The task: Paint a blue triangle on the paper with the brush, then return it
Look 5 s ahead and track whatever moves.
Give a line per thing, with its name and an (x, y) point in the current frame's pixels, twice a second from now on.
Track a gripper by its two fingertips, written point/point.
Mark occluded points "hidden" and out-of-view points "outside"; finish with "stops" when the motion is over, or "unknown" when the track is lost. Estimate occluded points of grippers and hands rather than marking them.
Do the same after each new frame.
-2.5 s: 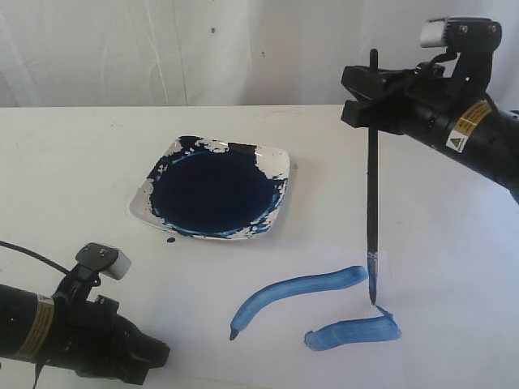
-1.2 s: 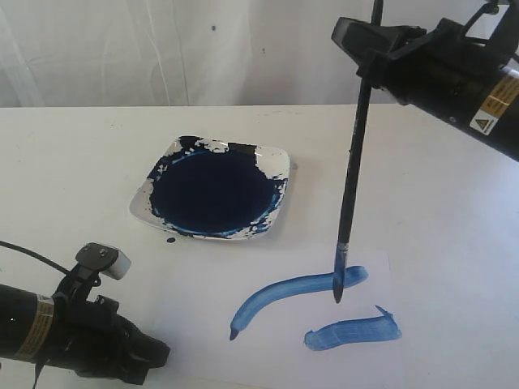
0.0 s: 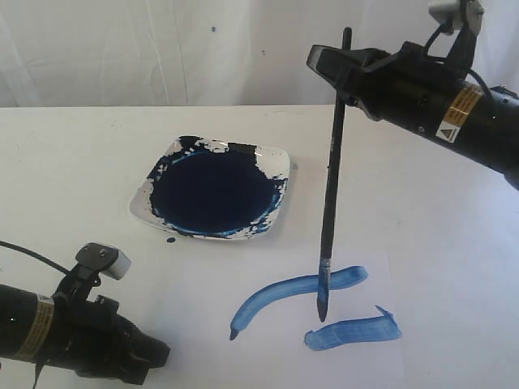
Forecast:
black paintbrush: (333, 178) (280, 195) (266, 195) (251, 194) (247, 199) (246, 204) (243, 214) (244, 219) (247, 220) (251, 220) (259, 219)
robot's right gripper: (312, 53)/(315, 54) (256, 67)/(260, 69) (238, 82)/(242, 83) (238, 73)/(242, 75) (235, 80)/(239, 81) (231, 85)/(235, 86) (223, 102)/(228, 103) (224, 104)/(228, 104) (227, 108)/(232, 109) (237, 109)/(242, 110) (242, 107)/(248, 107)

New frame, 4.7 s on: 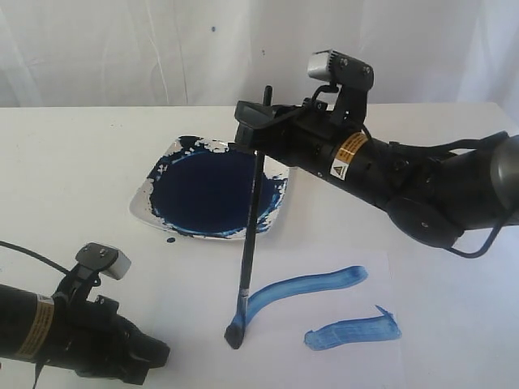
black paintbrush: (252, 220) (264, 219) (277, 217) (287, 216) (300, 217) (316, 219) (324, 220) (328, 213) (330, 196) (352, 175) (379, 152)
robot's right gripper: (238, 110)/(243, 110) (248, 109)/(254, 109) (265, 113)/(271, 113) (275, 114)/(281, 114) (287, 117)/(293, 117) (301, 119)/(307, 118) (306, 120)/(312, 119) (304, 119)/(310, 118) (300, 100)/(306, 98) (312, 64)/(319, 63) (371, 45)/(377, 45)

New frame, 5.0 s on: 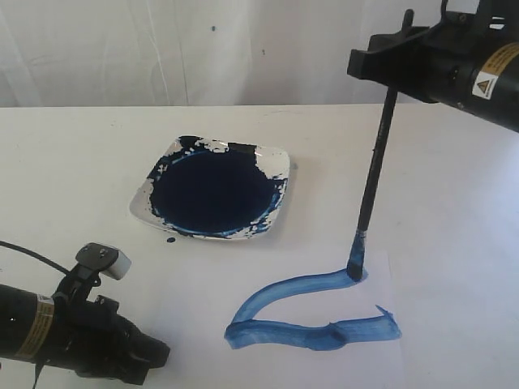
black paintbrush: (379, 152) (398, 162) (429, 164) (433, 170) (413, 181) (398, 194) (389, 197) (378, 194) (369, 172) (370, 149) (405, 142)
robot's right gripper: (371, 45)/(377, 45) (397, 58)/(403, 59) (431, 51)/(438, 52) (435, 57)/(442, 58) (412, 72)/(419, 72) (392, 93)/(399, 94) (378, 97)/(384, 97) (363, 90)/(369, 90) (351, 78)/(357, 78) (348, 53)/(353, 53) (388, 16)/(394, 16)

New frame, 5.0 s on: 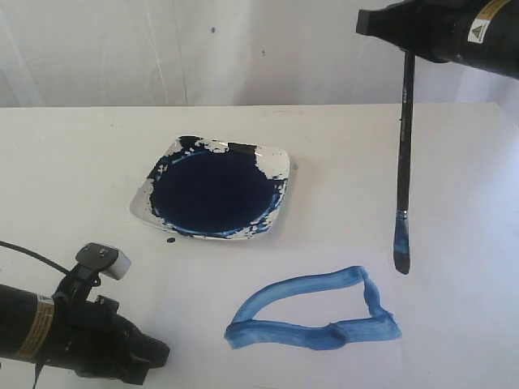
black paintbrush: (405, 142) (390, 160) (374, 179) (359, 197) (357, 199) (352, 190) (349, 177) (350, 154) (348, 119) (358, 91) (326, 106)
robot's right gripper: (388, 16)/(394, 16) (368, 32)/(375, 32) (342, 68)/(348, 68) (325, 97)/(331, 97) (325, 100)/(331, 99) (322, 96)/(327, 95) (320, 79)/(325, 78) (319, 74)/(324, 73) outside outside (393, 29)/(395, 34)

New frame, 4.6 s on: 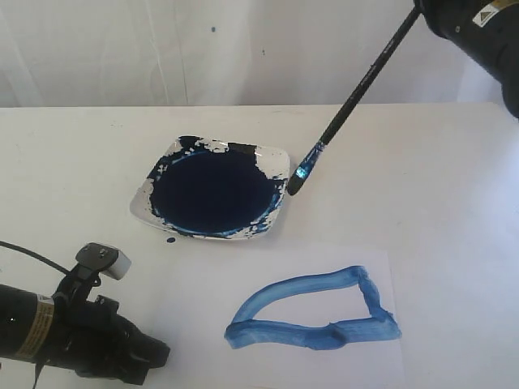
black paintbrush: (362, 87) (316, 111) (300, 112) (296, 133) (291, 155) (288, 173) (287, 177) (286, 179) stops
robot's right gripper: outside (386, 36)/(388, 41) (363, 54)/(364, 59) (352, 101)/(354, 104) (348, 112)/(350, 116) (339, 122)/(341, 126) (338, 133)/(340, 137) (338, 133)/(340, 136) (335, 129)/(341, 141) (326, 121)/(339, 144) (325, 124)/(340, 149)

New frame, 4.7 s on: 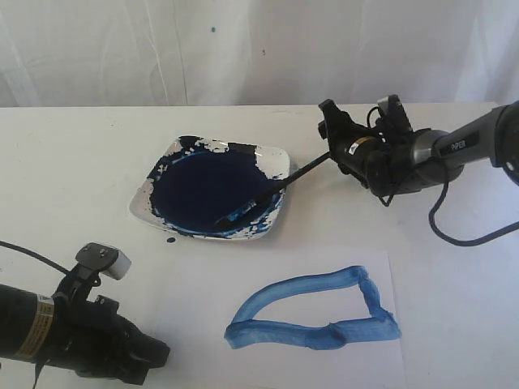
robot's left gripper: (220, 347)/(221, 348) (220, 347)/(221, 348) (220, 347)/(221, 348) (220, 347)/(221, 348) (220, 347)/(221, 348) (220, 347)/(221, 348) (231, 305)/(232, 307) (107, 85)/(110, 86) outside stops
robot's right gripper: (323, 123)/(337, 147) (326, 130)/(343, 155) (332, 114)/(361, 131) (415, 40)/(440, 42) outside outside outside stops

